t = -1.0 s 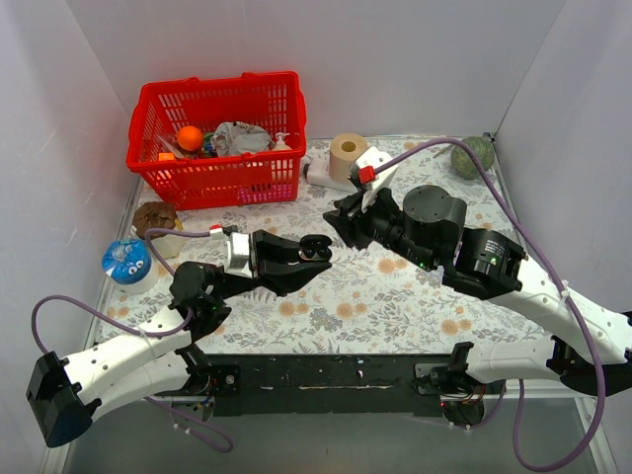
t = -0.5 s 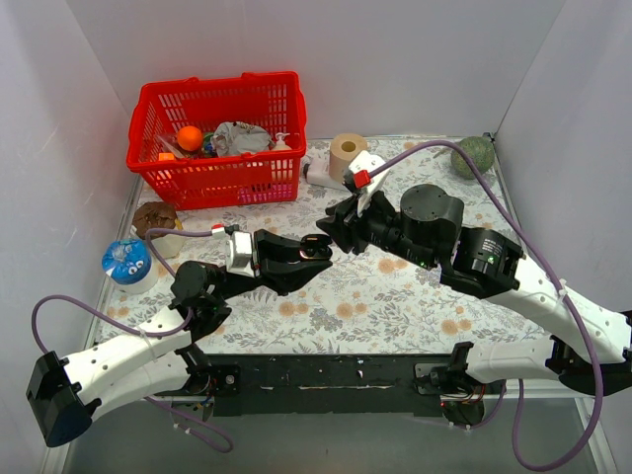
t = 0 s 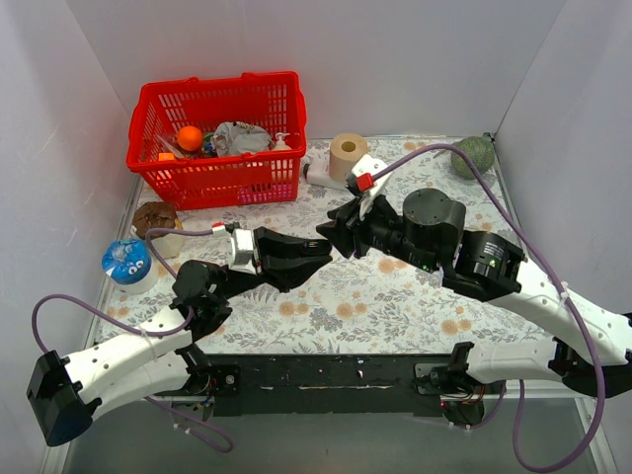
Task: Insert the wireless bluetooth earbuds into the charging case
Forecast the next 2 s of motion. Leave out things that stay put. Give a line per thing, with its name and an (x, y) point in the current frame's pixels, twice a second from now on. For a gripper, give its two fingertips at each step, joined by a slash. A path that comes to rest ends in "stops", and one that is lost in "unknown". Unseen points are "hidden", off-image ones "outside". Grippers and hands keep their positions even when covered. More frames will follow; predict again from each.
black earbud charging case: (316, 247) (339, 256) stops
robot's left gripper: (327, 242)/(331, 255) (338, 255)/(345, 257) (340, 262)/(347, 261) (337, 260)/(351, 259) (296, 245)/(320, 242)
robot's right gripper: (318, 226)/(328, 213) (365, 235)/(382, 227) (371, 259)/(387, 252) (370, 263)/(386, 255) (371, 267)/(387, 260)

